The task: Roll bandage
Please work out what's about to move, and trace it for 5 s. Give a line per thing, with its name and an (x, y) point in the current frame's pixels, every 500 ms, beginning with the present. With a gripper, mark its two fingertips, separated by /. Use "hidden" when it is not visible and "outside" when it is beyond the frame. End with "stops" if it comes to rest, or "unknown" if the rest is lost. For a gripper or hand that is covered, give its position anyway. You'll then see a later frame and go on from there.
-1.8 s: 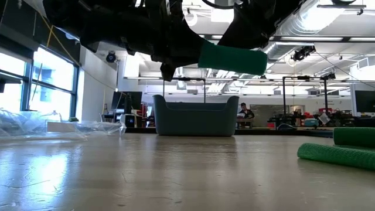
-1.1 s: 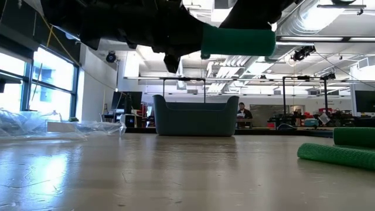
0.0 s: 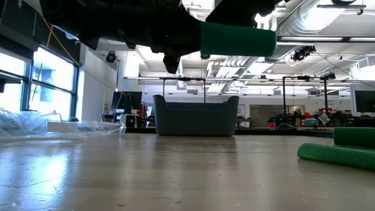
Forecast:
green bandage roll: (238, 40) (237, 46) (238, 45) (238, 49) (231, 41) (220, 20) (214, 12) stops
robot's left gripper: (222, 41)/(222, 41) (222, 43)/(222, 43) (222, 47)/(222, 47) (223, 39)/(223, 38) (218, 10)/(218, 9) outside outside outside outside outside outside
robot's right gripper: (206, 24)/(206, 28) (207, 29)/(206, 33) (213, 19)/(213, 19) (215, 11)/(215, 11) outside outside outside outside outside outside outside

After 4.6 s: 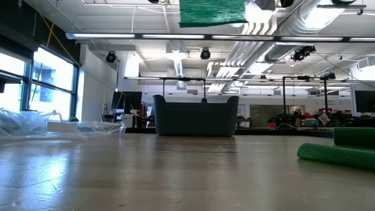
green bandage roll: (212, 9) (215, 11) (219, 8) (221, 6) hidden hidden hidden hidden hidden hidden hidden

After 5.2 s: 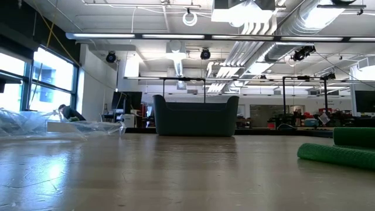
green bandage roll: hidden hidden hidden hidden hidden hidden hidden hidden (170, 83) (161, 119) (163, 134)
robot's left gripper: outside outside outside outside outside outside outside (173, 15)/(173, 14) (154, 80)/(154, 80) (149, 119)/(149, 119) (150, 134)/(150, 134)
robot's right gripper: outside outside outside outside outside outside outside (187, 2)/(187, 2) (162, 64)/(166, 67) (157, 102)/(162, 107) (165, 107)/(164, 104)

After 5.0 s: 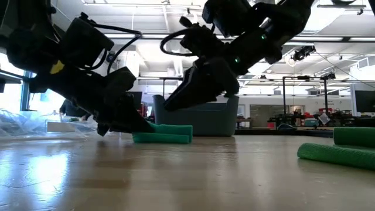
green bandage roll: (163, 134) (163, 134) (164, 134) (164, 133) (165, 133) (165, 133) (164, 132) (152, 129) (138, 128) (135, 132) (140, 132)
clear plastic zip bag: (39, 125) (39, 125) (39, 125) (39, 125) (39, 125) (39, 125) (39, 125) (39, 125) (37, 125) (32, 125) (29, 125)
robot's left gripper: (150, 134)/(150, 134) (151, 134)/(151, 133) (151, 133)/(152, 133) (152, 132)/(152, 132) (152, 133)/(152, 132) (152, 132)/(152, 132) (148, 134)/(148, 134) (149, 119)/(148, 118) (116, 122)/(112, 120) (99, 140)/(96, 140) (117, 105)/(116, 102)
robot's right gripper: (165, 107)/(164, 104) (157, 141)/(157, 138) (154, 124)/(155, 122) (159, 141)/(159, 140) (164, 130)/(164, 130) (168, 120)/(168, 120) (165, 107)/(167, 109) (169, 99)/(169, 100) (157, 85)/(158, 86) (144, 116)/(148, 120) (141, 114)/(141, 117)

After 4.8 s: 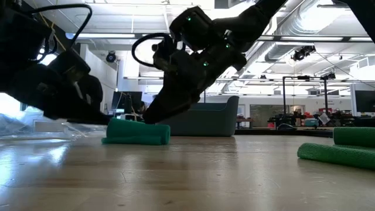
green bandage roll: (137, 132) (145, 132) (142, 134) (134, 134) (129, 132) (125, 132) (122, 132) (127, 132) (138, 130) (187, 124) (210, 131)
robot's left gripper: (110, 122)/(108, 121) (132, 93)/(131, 90) (136, 127)/(135, 126) (117, 136)/(114, 136) (117, 124)/(115, 124) (108, 128)/(107, 128) (106, 125)/(105, 125) (105, 114)/(105, 114) (88, 92)/(88, 92) (64, 93)/(64, 93) outside
robot's right gripper: (144, 117)/(146, 121) (142, 111)/(142, 114) (174, 95)/(175, 95) (144, 104)/(148, 108) (138, 116)/(142, 123) (131, 122)/(139, 133) (129, 127)/(141, 139) (134, 130)/(142, 136) (159, 130)/(160, 130) (228, 128)/(227, 127) (221, 76)/(218, 76)

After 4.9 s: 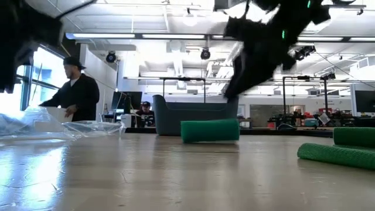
clear plastic zip bag: (29, 125) (41, 125) (52, 125) (52, 125) (54, 125) (138, 73) (158, 76) (178, 78) (198, 80) stops
robot's left gripper: (9, 93)/(9, 93) (41, 131)/(41, 131) (60, 78)/(58, 77) (60, 129)/(24, 137) (52, 142)/(49, 144) (131, 4)/(131, 4) outside (150, 14)/(149, 12) (166, 24)/(167, 21) (171, 18)/(171, 18) (178, 30)/(178, 30)
robot's right gripper: (226, 99)/(223, 97) (222, 46)/(219, 48) (211, 54)/(208, 56) (206, 56)/(206, 58) (206, 54)/(205, 57) outside/(185, 1) outside/(154, 4) (173, 34)/(173, 34) (189, 44)/(189, 44) stops

